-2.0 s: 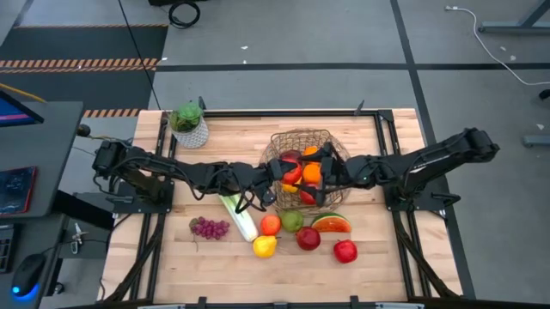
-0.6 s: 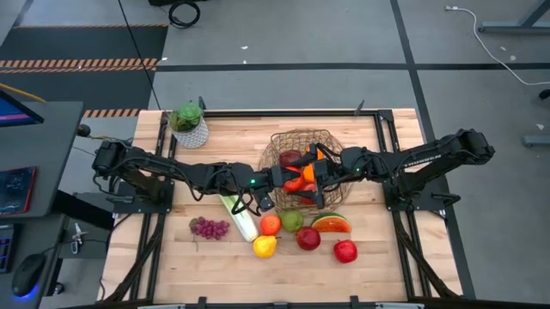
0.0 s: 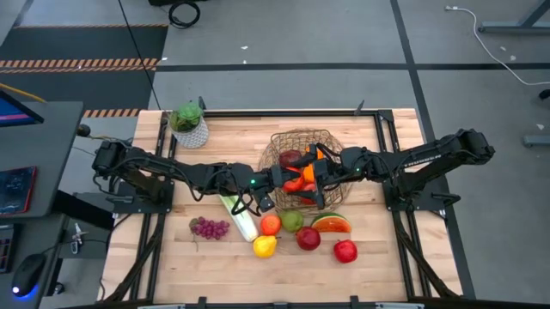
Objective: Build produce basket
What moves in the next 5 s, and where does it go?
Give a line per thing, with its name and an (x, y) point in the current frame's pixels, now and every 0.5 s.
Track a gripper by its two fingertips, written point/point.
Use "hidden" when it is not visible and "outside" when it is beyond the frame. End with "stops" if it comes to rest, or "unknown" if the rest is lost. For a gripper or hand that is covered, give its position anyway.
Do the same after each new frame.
red tomato: (292, 179) (292, 179) (292, 179) (300, 177) (310, 173) (320, 170) (321, 179) (319, 161) (318, 163) (317, 165) (316, 167)
robot's left gripper: (300, 174)/(293, 178) (300, 175)/(293, 179) (300, 177)/(293, 181) (301, 176)/(292, 182) (301, 176)/(292, 182) (301, 176)/(292, 182) (299, 175)/(292, 185) (296, 158)/(290, 171) (293, 153)/(290, 170) stops
robot's right gripper: (287, 191)/(285, 168) (287, 191)/(285, 167) (287, 191)/(285, 167) (287, 191)/(285, 167) (295, 185)/(294, 162) (316, 180)/(315, 157) (319, 193)/(314, 168) (316, 170)/(312, 154) (317, 169)/(310, 161) (319, 173)/(311, 170) (310, 176)/(314, 156)

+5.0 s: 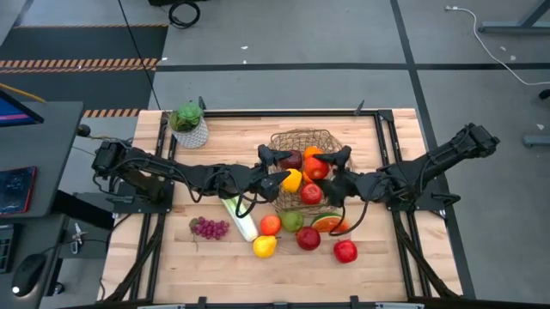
red tomato: (316, 167) (314, 171) (309, 178) (311, 176) (313, 175) (310, 176) (303, 180) (297, 183) (293, 186) (291, 190) (292, 192)
robot's left gripper: (293, 153)/(291, 171) (291, 151)/(293, 173) (288, 154)/(291, 177) (289, 161)/(289, 185) (277, 158)/(279, 183) (272, 151)/(275, 177) (256, 147)/(260, 173) stops
robot's right gripper: (310, 176)/(314, 156) (306, 180)/(316, 159) (301, 180)/(310, 174) (308, 195)/(311, 185) (309, 183)/(314, 172) (296, 185)/(302, 170) (287, 202)/(290, 184) (290, 202)/(294, 186) (288, 197)/(291, 181) (286, 203)/(288, 185) (287, 204)/(288, 185)

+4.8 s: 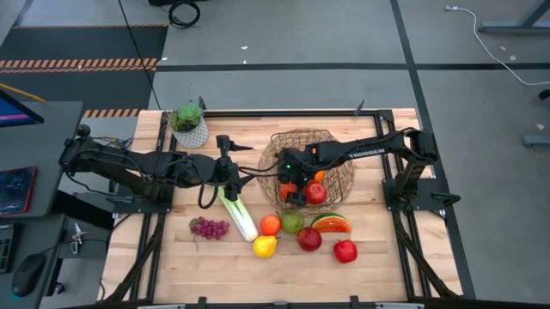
robot's left gripper: (253, 148)/(257, 174) (253, 148)/(257, 174) (252, 148)/(257, 175) (245, 155)/(251, 180) (241, 185)/(244, 209) (260, 207)/(263, 230) (276, 213)/(281, 237) (280, 219)/(288, 242) (279, 224)/(287, 247) (280, 229)/(286, 252) (278, 230)/(284, 248)
robot's right gripper: (287, 203)/(287, 184) (294, 196)/(295, 177) (309, 185)/(309, 164) (332, 185)/(331, 163) (337, 180)/(338, 157) (341, 158)/(347, 134) (344, 161)/(350, 137) (359, 159)/(362, 135) stops

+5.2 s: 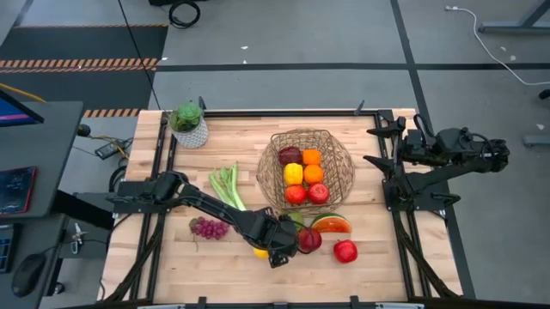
yellow pear: (265, 246) (265, 246) (263, 248) (272, 244) (289, 224) (305, 192) (312, 180) (307, 182) (312, 180) (326, 173) (336, 167)
robot's left gripper: (276, 230)/(281, 245) (277, 234)/(280, 241) (278, 237)/(279, 237) (289, 234)/(289, 234) (308, 216)/(308, 217) (315, 192)/(315, 193) (332, 187)/(332, 187) (317, 182)/(317, 183) (327, 159)/(327, 159) (339, 143)/(339, 143) (344, 143)/(345, 144)
robot's right gripper: (362, 157)/(365, 132) (362, 157)/(365, 132) (362, 157)/(365, 132) (362, 157)/(365, 133) (359, 162)/(360, 139) (356, 165)/(358, 143) (354, 166)/(359, 147) (342, 174)/(344, 154) (344, 168)/(345, 151) (346, 170)/(344, 157) (351, 175)/(343, 162)

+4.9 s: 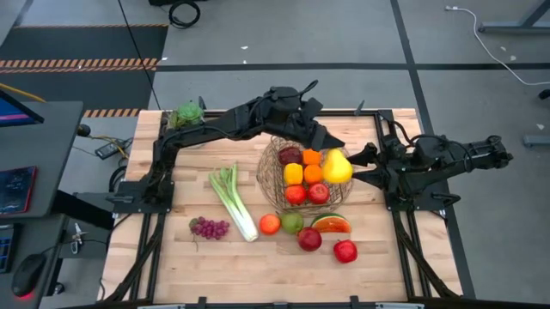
yellow pear: (337, 167) (333, 164) (316, 169) (313, 172) stops
robot's left gripper: (343, 144)/(344, 144) (344, 143)/(345, 143) (319, 159)/(320, 159) (308, 163)/(308, 165) (307, 164)/(307, 166) (290, 167)/(291, 169) (277, 161)/(277, 162) (271, 173)/(271, 174) (244, 168)/(245, 169) (262, 166)/(262, 168) (281, 161)/(281, 163)
robot's right gripper: (351, 175)/(343, 162) (367, 180)/(352, 164) (358, 184)/(347, 169) (345, 190)/(339, 171) (348, 198)/(340, 179) (364, 191)/(353, 170) (368, 188)/(356, 163) (364, 190)/(352, 167) (360, 192)/(348, 169) stops

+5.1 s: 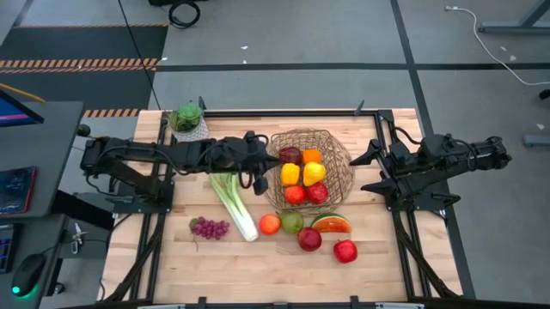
robot's left gripper: (281, 161)/(281, 163) (283, 164)/(283, 166) (283, 164)/(283, 166) (283, 167)/(284, 168) (285, 166)/(286, 168) (285, 166)/(285, 168) (279, 183)/(280, 185) (260, 221)/(259, 223) (259, 223)/(258, 233) (257, 213)/(262, 237) (266, 215)/(272, 237)
robot's right gripper: (360, 188)/(348, 165) (360, 187)/(348, 165) (360, 187)/(348, 165) (360, 187)/(348, 165) (360, 187)/(348, 165) (360, 187)/(348, 165) (360, 187)/(349, 164) (364, 193)/(350, 169) (352, 194)/(341, 170) (341, 189)/(335, 164) (344, 181)/(339, 155)

